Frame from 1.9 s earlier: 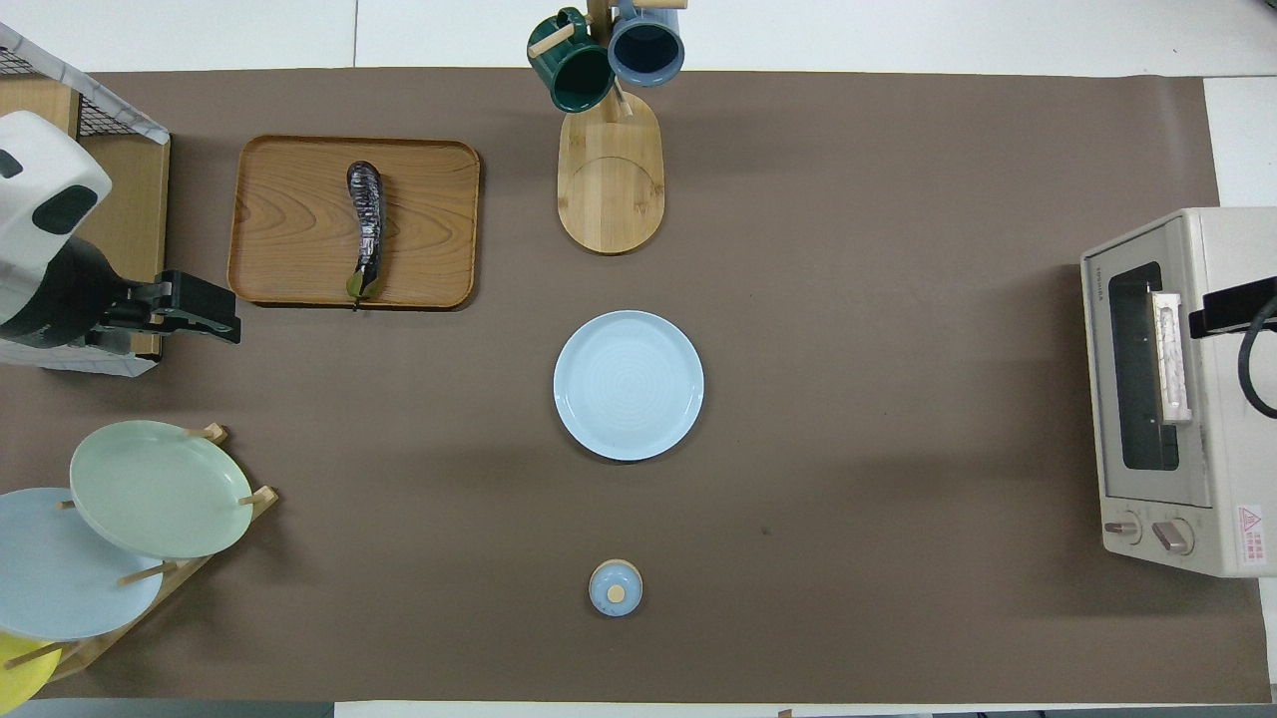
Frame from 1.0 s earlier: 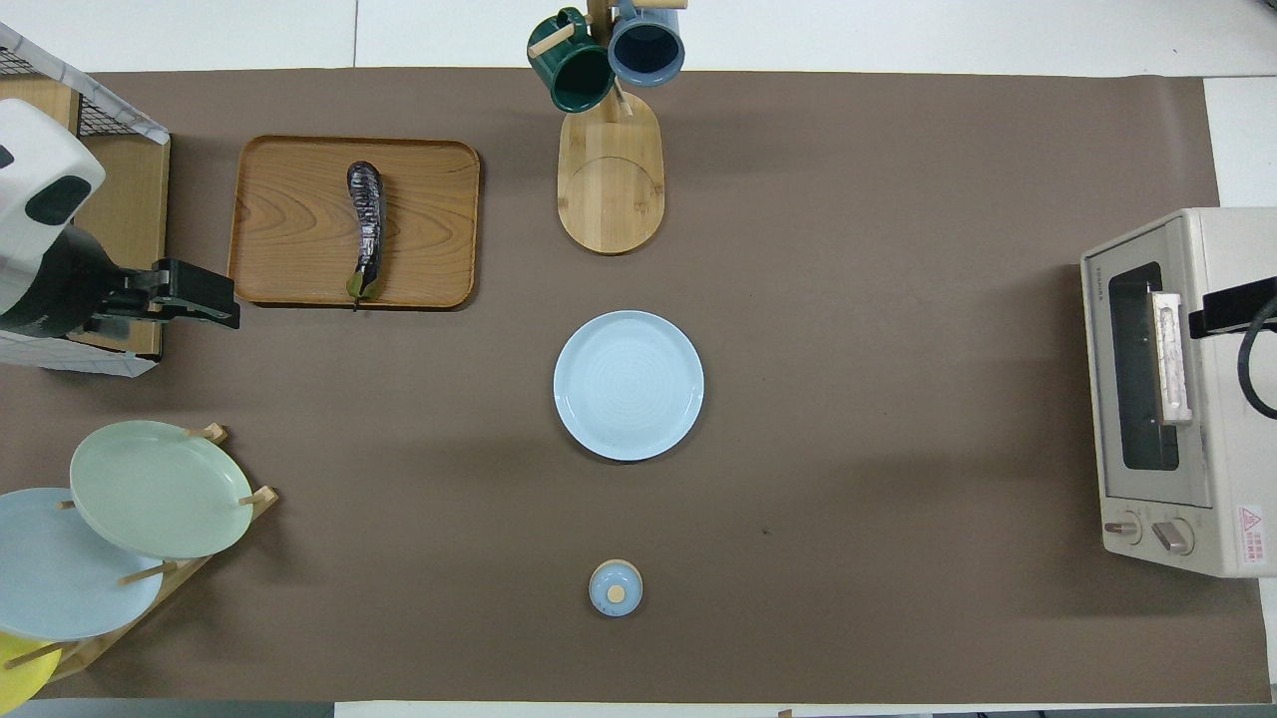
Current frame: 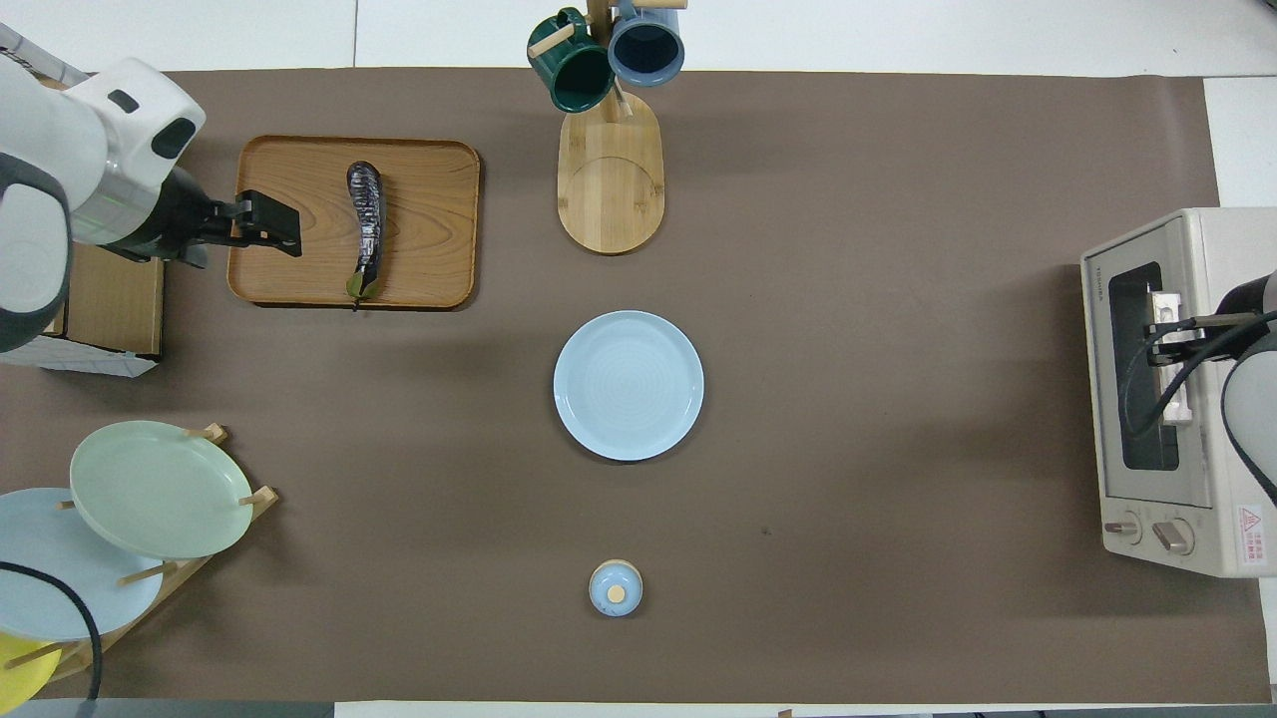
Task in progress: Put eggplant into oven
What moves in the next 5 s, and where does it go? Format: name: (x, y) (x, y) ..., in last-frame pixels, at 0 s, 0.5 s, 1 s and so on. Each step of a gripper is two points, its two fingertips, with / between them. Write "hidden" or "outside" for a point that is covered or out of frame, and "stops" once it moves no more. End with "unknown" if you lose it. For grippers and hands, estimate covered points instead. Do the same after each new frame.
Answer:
dark purple eggplant: (367, 231) (367, 231) (367, 231) (366, 230) (371, 231) (430, 257) (571, 341) (628, 385) (637, 383) stops
toaster oven door: (1147, 365) (1146, 365) (1115, 365) (1071, 368) (1037, 373) stops
robot's left gripper: (294, 236)/(209, 248) (353, 217)/(282, 223) (378, 218)/(312, 221) (385, 224)/(334, 225) (367, 218)/(347, 218) (440, 239)/(417, 245) (606, 327)/(584, 332) (636, 362)/(612, 367) (548, 302)/(471, 320) (308, 261)/(224, 273) (248, 302)/(152, 309)
robot's right gripper: (1160, 354)/(1159, 354) (1168, 355)/(1167, 355) (1101, 356)/(1100, 356) (993, 362)/(992, 362) (953, 367)/(952, 367) (919, 347)/(904, 348) (901, 327)/(864, 329) (902, 328)/(864, 330) (885, 330)/(844, 333) (649, 364)/(607, 363) (559, 390)/(531, 391)

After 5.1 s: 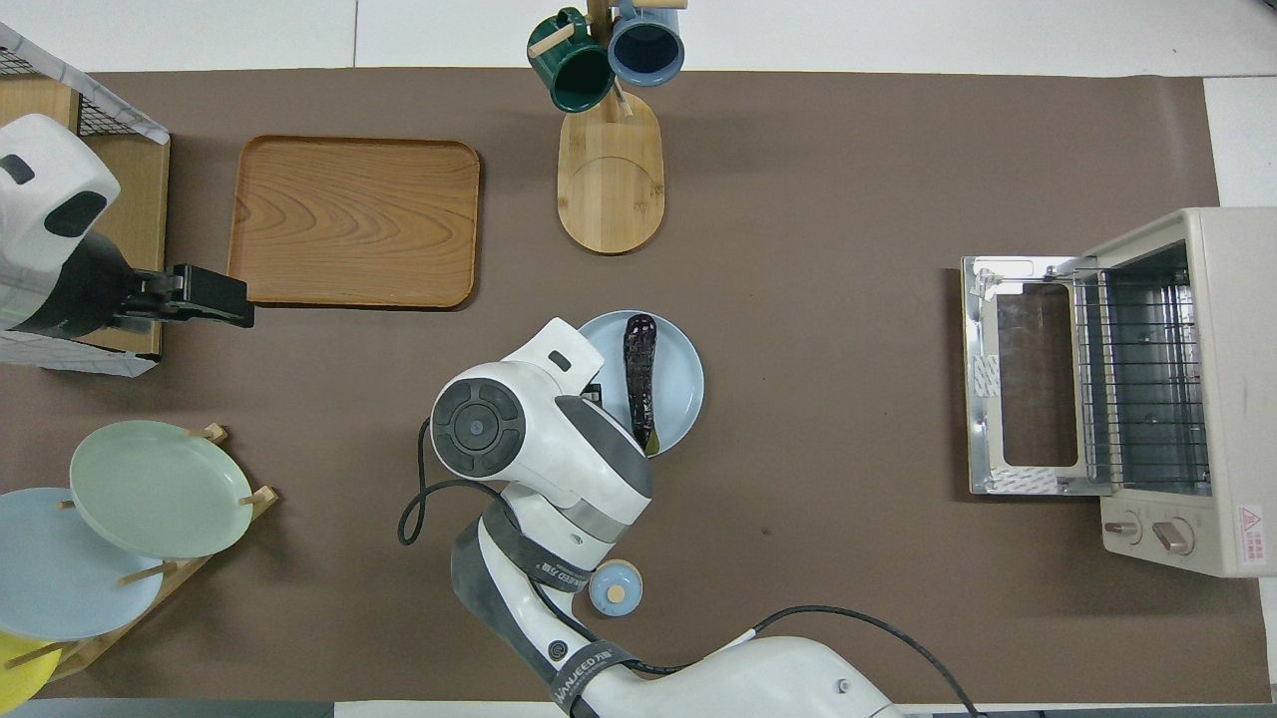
dark purple eggplant: (641, 381) (643, 383) (658, 391) (912, 301) hidden hidden hidden hidden hidden hidden hidden
light blue plate: (629, 385) (631, 386) (646, 389) (905, 311) hidden (1125, 343) (1133, 361) (1125, 367) hidden (1205, 373) (1205, 373)
robot's left gripper: (240, 310)/(143, 318) (194, 315)/(85, 320) (207, 312)/(100, 318) (207, 312)/(100, 319) (203, 312)/(95, 319) stops
robot's right gripper: (565, 390)/(536, 392) (578, 401)/(555, 404) (609, 395)/(606, 396) (812, 305)/(810, 306) (992, 338)/(990, 339) (1057, 360)/(1055, 361) (1059, 379)/(1054, 379) (1054, 367)/(1027, 373) (950, 352)/(949, 352) (948, 362)/(947, 362) (955, 362)/(954, 362)

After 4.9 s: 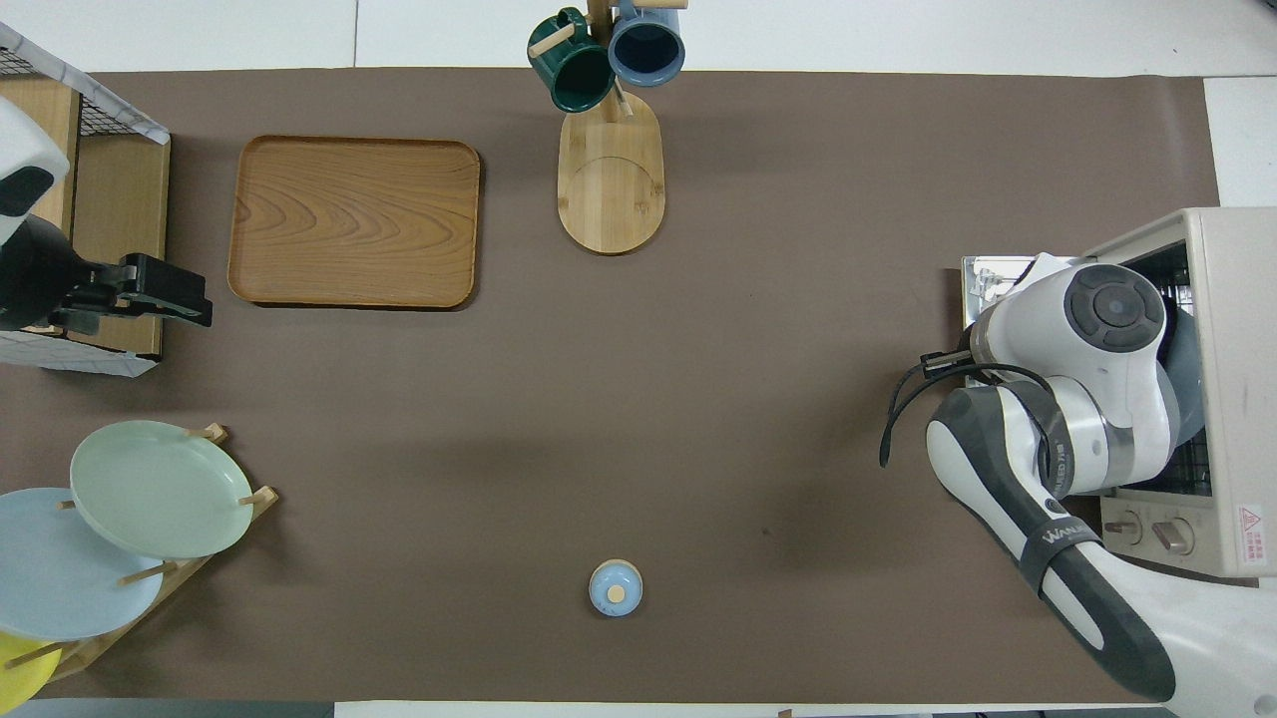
toaster oven door: (1036, 375) (1052, 372) (1122, 365) (1147, 365) stops
robot's right gripper: (953, 362)/(952, 362) (1001, 342)/(1000, 342) (1124, 331)/(1123, 332) (1173, 341)/(1170, 342) (1234, 316)/(1214, 323) (1183, 309)/(1099, 325) (1134, 315)/(1034, 329) (1152, 319)/(1052, 329) (1182, 322)/(1081, 329) (1246, 322)/(1140, 324) (1256, 326)/(1149, 327)

